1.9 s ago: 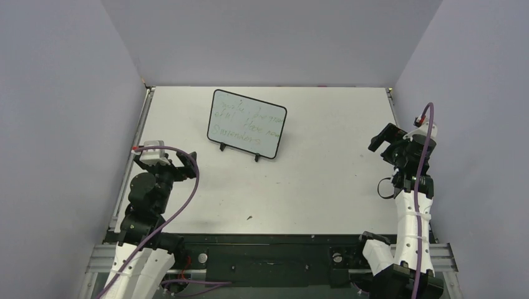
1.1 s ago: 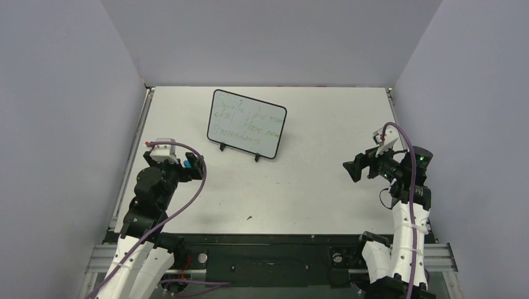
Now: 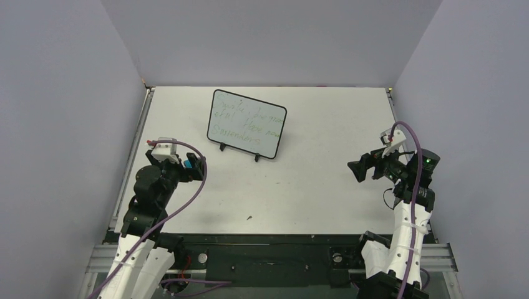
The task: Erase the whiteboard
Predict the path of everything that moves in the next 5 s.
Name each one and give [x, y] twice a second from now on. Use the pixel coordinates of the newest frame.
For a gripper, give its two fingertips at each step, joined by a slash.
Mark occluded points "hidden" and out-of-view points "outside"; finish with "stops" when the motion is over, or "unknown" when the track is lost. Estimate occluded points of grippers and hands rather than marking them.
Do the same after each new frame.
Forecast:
blue eraser: [189, 166] [189, 166] [189, 166] [192, 170] [192, 170] [192, 170] [191, 170] [196, 141] [201, 155] stops
robot's left gripper: [179, 155]/[205, 157] [183, 153]/[209, 157] [188, 160]/[212, 159] [186, 164]/[206, 156] [187, 168]/[199, 162] [184, 172]/[194, 167] [188, 171]/[191, 169] [195, 147]/[199, 146] [202, 161]/[205, 162] [201, 157]/[205, 158] [201, 157]/[205, 157]
robot's right gripper: [349, 163]/[371, 151] [349, 163]/[371, 151] [326, 165]/[344, 152] [313, 163]/[328, 150] [312, 165]/[327, 152] [314, 164]/[330, 152] [316, 164]/[331, 152] [307, 162]/[320, 150] [292, 142]/[306, 134] [286, 131]/[297, 129] [270, 132]/[277, 131]

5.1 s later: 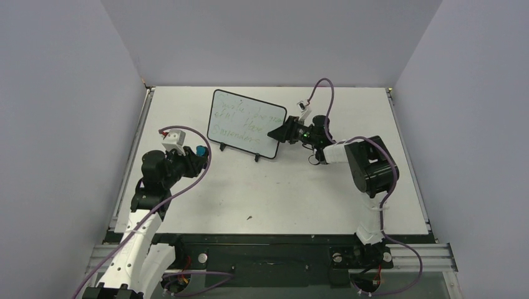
black-framed whiteboard: [247, 124] [246, 122] [248, 119] [251, 117] [265, 127] [289, 166] [292, 164] stops
blue eraser: [202, 153] [202, 152] [202, 152] [202, 151] [206, 148] [225, 162] [241, 166] [247, 155] [250, 143] stops
robot's left gripper: [202, 157]/[205, 158] [202, 157]/[205, 157] [202, 157]/[205, 157] [203, 156]/[206, 157] [207, 149]/[210, 149] [229, 169]/[232, 169] [244, 173]/[247, 172] [247, 159]/[251, 159] [250, 145]/[253, 145] [251, 146]/[255, 147] [241, 150]/[244, 151]
robot's right gripper: [269, 133]/[274, 133] [267, 135]/[268, 135] [269, 133]/[270, 133] [270, 119]/[271, 119] [295, 136]/[296, 135] [321, 172]/[321, 171] stops

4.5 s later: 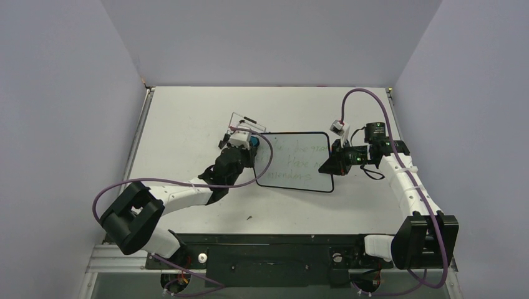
robot's left gripper: [251, 146]/[255, 147] [241, 150]/[245, 151] [243, 145]/[247, 146] [253, 143]/[257, 143] [254, 143]/[258, 144] [252, 154]/[255, 155] [256, 139]/[260, 139] [256, 149]/[260, 150] [254, 150]/[257, 150] [259, 151]/[262, 152] [261, 150]/[264, 151]

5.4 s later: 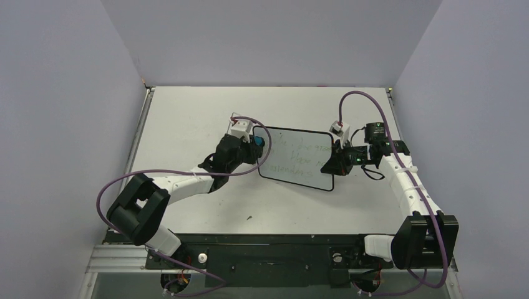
blue eraser: [259, 142] [262, 141] [265, 140] [260, 139] [264, 145] [236, 141] [254, 154] [249, 151] [253, 148] [262, 147] [264, 149]
robot's left gripper: [257, 147]/[261, 148] [259, 145]/[263, 146] [265, 145]/[268, 146] [260, 145]/[263, 145] [264, 151]/[268, 151] [239, 146]/[241, 145] [255, 157]/[258, 158] [248, 156]/[251, 156] [248, 150]/[252, 151] [261, 153]/[265, 154] [262, 153]/[265, 154]

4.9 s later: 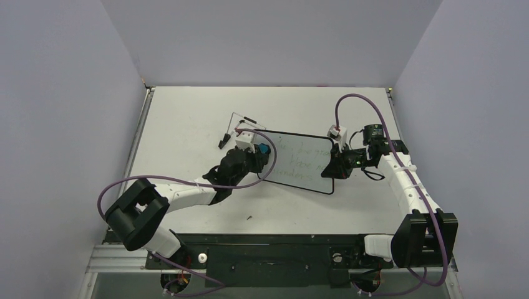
blue eraser: [264, 149] [269, 149] [269, 146] [271, 148] [271, 148] [270, 146] [270, 145] [271, 144] [274, 143] [277, 142] [278, 144]
robot's left gripper: [262, 154]/[266, 154] [267, 153]/[271, 154] [266, 151]/[269, 152] [266, 151]/[270, 152] [269, 153]/[273, 155] [268, 151]/[272, 153] [266, 149]/[270, 150] [269, 150]/[273, 152] [272, 148]/[276, 149] [278, 147]/[282, 149] [279, 155]/[282, 157]

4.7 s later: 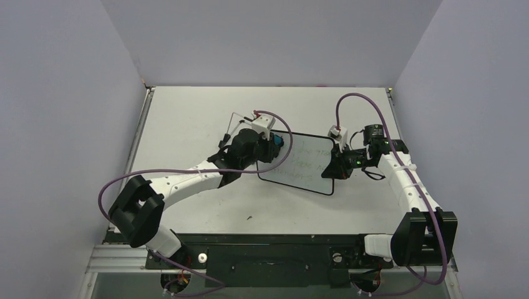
blue eraser: [278, 141] [279, 147] [279, 151] [281, 152] [284, 155] [277, 150] [280, 153] [285, 152] [286, 154] [286, 154] [284, 150]
robot's left gripper: [274, 146]/[278, 148] [275, 154]/[278, 156] [273, 153]/[277, 155] [274, 156]/[278, 158] [279, 158]/[283, 160] [271, 152]/[275, 154] [273, 154]/[276, 156] [281, 156]/[284, 158] stops

